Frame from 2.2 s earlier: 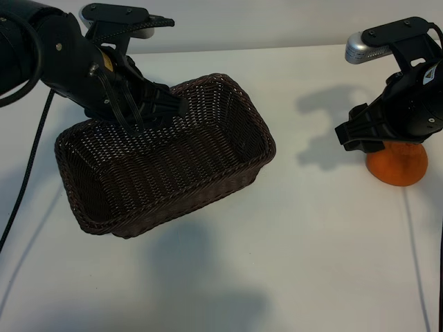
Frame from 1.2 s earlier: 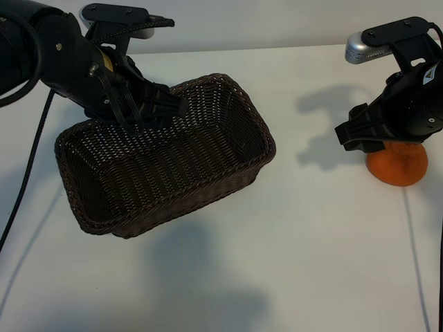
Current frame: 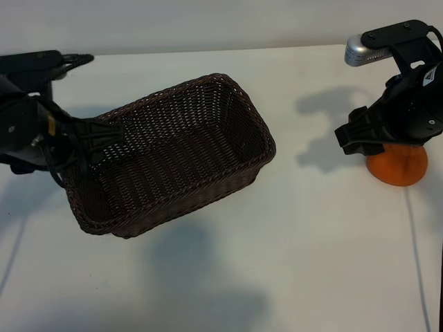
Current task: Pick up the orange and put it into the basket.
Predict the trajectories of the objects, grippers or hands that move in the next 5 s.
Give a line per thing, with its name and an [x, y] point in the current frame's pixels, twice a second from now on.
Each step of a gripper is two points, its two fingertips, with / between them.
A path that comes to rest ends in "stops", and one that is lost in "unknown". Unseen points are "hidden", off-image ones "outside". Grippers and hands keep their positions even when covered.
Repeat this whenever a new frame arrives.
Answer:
dark brown wicker basket: [166, 156] [166, 156] [170, 155] [174, 153] [178, 151] [183, 139] [188, 127] [209, 120] [242, 117] [242, 128] [242, 128]
robot's left gripper: [56, 158]/[96, 153] [56, 168]/[92, 157] [77, 191]/[111, 180] [84, 204]/[115, 192] [95, 197]/[108, 193] [90, 178]/[99, 175] [88, 158]/[96, 154] [107, 128]/[114, 125] [160, 122]/[168, 120] [166, 133]/[173, 132] [166, 132]/[174, 131]
robot's right gripper: [348, 146]/[382, 136] [349, 150]/[383, 140] [350, 151]/[384, 142] [350, 151]/[384, 142] [350, 152]/[384, 142] [350, 152]/[384, 142] [349, 152]/[383, 143] [346, 153]/[380, 144] stops

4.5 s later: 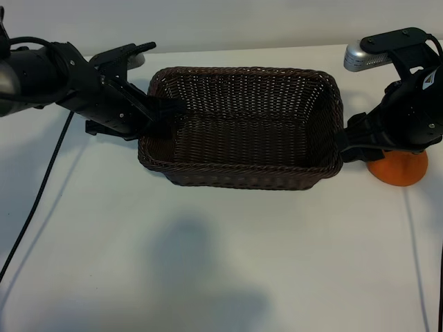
robot's left gripper: [166, 133]/[173, 132] [166, 132]/[174, 131] [149, 139]/[182, 133] [111, 106]/[148, 104] outside/[19, 77] outside outside outside outside outside outside
robot's right gripper: [347, 155]/[381, 146] [347, 155]/[381, 146] [347, 155]/[381, 146] [347, 155]/[381, 146] [347, 157]/[381, 148] [348, 158]/[382, 149] [348, 158]/[381, 148] [346, 151]/[379, 141] [365, 146]/[400, 137] [389, 144]/[423, 142] [400, 157]/[406, 156]

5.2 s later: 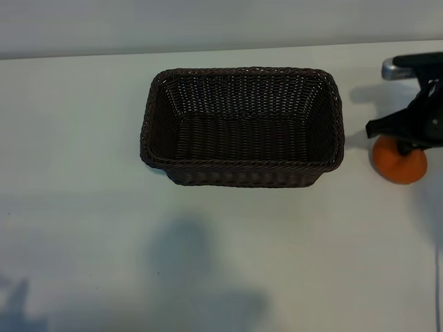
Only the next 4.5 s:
orange: [399, 158] [418, 112] [341, 92] [289, 108] [277, 136] [275, 142] stops
robot's right gripper: [404, 150]/[410, 150] [428, 95]/[434, 94] [350, 75]/[356, 74] [283, 92]/[288, 91] [270, 131]/[280, 128] [255, 113]/[288, 102] [370, 21]/[406, 14] outside outside outside

